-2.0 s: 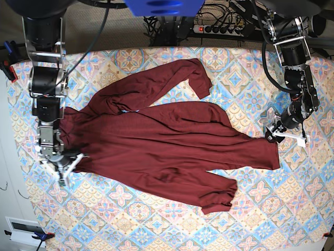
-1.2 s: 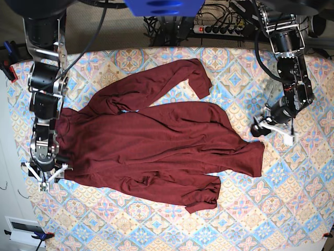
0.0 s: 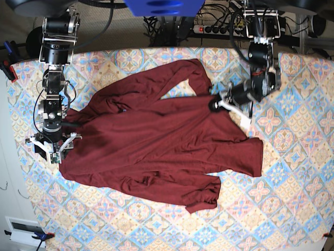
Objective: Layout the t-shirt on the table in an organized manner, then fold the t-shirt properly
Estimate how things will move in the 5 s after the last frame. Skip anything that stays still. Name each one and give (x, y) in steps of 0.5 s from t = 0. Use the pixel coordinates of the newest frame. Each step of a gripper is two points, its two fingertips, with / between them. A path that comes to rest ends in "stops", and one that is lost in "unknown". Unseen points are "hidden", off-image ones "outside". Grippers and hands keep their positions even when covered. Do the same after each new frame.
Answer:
dark red long-sleeved t-shirt: (159, 137) (166, 135) (173, 133) (164, 135) (151, 137) (141, 139) (139, 139) (141, 138) (151, 134) (154, 132) (156, 131)
robot's left gripper: (209, 106)/(208, 106) (236, 87)/(236, 87) (241, 87)/(234, 90) (242, 83)/(233, 86) (243, 83)/(233, 86) (216, 106)/(206, 107) (191, 109)/(181, 109) (229, 101)/(228, 101) (252, 82)/(251, 82) (258, 81)/(257, 81) (261, 83)/(260, 83)
robot's right gripper: (61, 153)/(47, 154) (88, 144)/(75, 149) (110, 114)/(101, 124) (100, 136)/(98, 137) (56, 137)/(54, 138) (42, 127)/(41, 127) (49, 130)/(47, 130) (49, 128)/(47, 129) (48, 121)/(46, 122) (50, 122)/(38, 124) (61, 119)/(48, 120)

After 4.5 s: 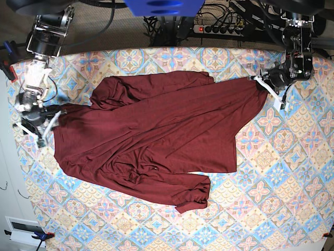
dark red long-sleeved t-shirt: (154, 132) (156, 131) (151, 129) (147, 128) (143, 126) (143, 124) (144, 124) (144, 124) (144, 124) (144, 122) (144, 121)
robot's left gripper: (258, 81)/(257, 81) (261, 83)/(260, 83) (261, 83)/(260, 83) (245, 90)/(244, 90) (240, 84)/(238, 84) (252, 70)/(238, 73) (225, 60)/(212, 64) (199, 67)/(187, 70) (178, 54)/(174, 54) (190, 36)/(190, 36) (212, 36)/(212, 36)
robot's right gripper: (50, 122)/(38, 124) (61, 119)/(48, 120) (61, 110)/(55, 109) (33, 95)/(32, 95) (26, 97)/(25, 97) stops

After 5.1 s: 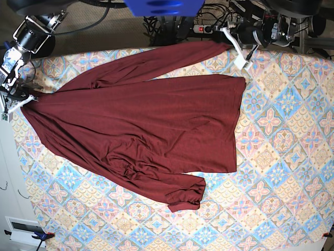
dark red long-sleeved t-shirt: (144, 121) (142, 120) (141, 119) (141, 119) (141, 118) (138, 117) (135, 116) (136, 123) stops
robot's left gripper: (214, 29)/(214, 29) (210, 20)/(210, 20) (210, 24)/(210, 24) (209, 28)/(209, 28) (209, 31)/(209, 31) (215, 32)/(215, 32) (218, 23)/(218, 23) (221, 74)/(221, 74) (231, 93)/(231, 93) (234, 93)/(234, 93) (210, 80)/(210, 80)
robot's right gripper: (26, 97)/(25, 97) (24, 96)/(23, 95) (26, 90)/(15, 87) (31, 87)/(20, 84) (34, 88)/(26, 85) (19, 86)/(19, 86) (22, 87)/(22, 87) (22, 87)/(21, 87) (21, 91)/(21, 91) (18, 95)/(18, 95) (19, 94)/(18, 94)

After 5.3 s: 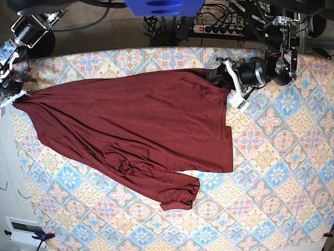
dark red long-sleeved t-shirt: (137, 124) (137, 124) (137, 124) (137, 124) (137, 124) (137, 124) (137, 124) (147, 113) stops
robot's left gripper: (215, 77)/(211, 74) (230, 73)/(218, 65) (217, 65)/(207, 60) (227, 66)/(227, 66) (223, 64)/(218, 63) (216, 67)/(205, 64) (210, 70)/(209, 70) (252, 63)/(252, 63) (249, 63)/(248, 63) stops
robot's right gripper: (19, 94)/(18, 94) (19, 94)/(18, 94) (19, 94)/(18, 94) (19, 94)/(18, 94) (19, 94)/(18, 94) (19, 94)/(18, 94) (19, 94)/(18, 94) (19, 80)/(19, 80) (36, 74)/(31, 73) (50, 67)/(40, 64) (57, 66)/(49, 64)

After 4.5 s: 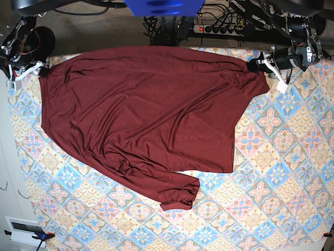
dark red long-sleeved t-shirt: (147, 113) (147, 113) (143, 111) (140, 109) (138, 109) (138, 116) (142, 122) (142, 125) (140, 123) (138, 121) (138, 120)
robot's left gripper: (249, 63)/(248, 63) (248, 63)/(248, 63) (233, 56)/(232, 56) (226, 33)/(226, 33) (233, 58)/(233, 58) (221, 88)/(221, 88) (223, 102)/(222, 102) (230, 101)/(230, 101) (229, 94)/(229, 94) (228, 87)/(220, 85) (231, 69)/(222, 69)
robot's right gripper: (50, 67)/(40, 64) (57, 66)/(49, 64) (41, 63)/(40, 63) (32, 58)/(32, 58) (32, 59)/(32, 59) (31, 78)/(30, 77) (25, 87)/(25, 87) (25, 81)/(24, 81) (27, 75)/(26, 75) (33, 79)/(26, 75) (35, 76)/(28, 72)

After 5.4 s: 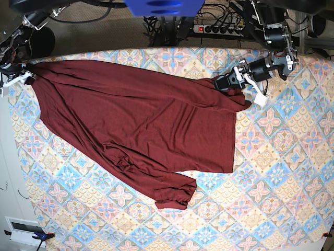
dark red long-sleeved t-shirt: (138, 120) (138, 120) (138, 120) (138, 120) (138, 120) (138, 120) (138, 120) (138, 120) (142, 119) (149, 118) (150, 117)
robot's left gripper: (216, 77)/(209, 80) (223, 68)/(217, 70) (232, 58)/(226, 61) (221, 71)/(215, 76) (214, 76)/(208, 82) (241, 65)/(234, 71) (237, 74)/(233, 81) (217, 88)/(213, 94) (237, 91)/(236, 92) (250, 87)/(249, 88) (249, 87)/(249, 87)
robot's right gripper: (35, 76)/(28, 72) (35, 77)/(27, 73) (36, 76)/(28, 72) (36, 76)/(28, 72) (36, 76)/(28, 72) (36, 76)/(29, 72) (35, 72)/(28, 69) (35, 71)/(27, 68) (42, 65)/(32, 61) (56, 64)/(45, 61) (56, 56)/(46, 53)

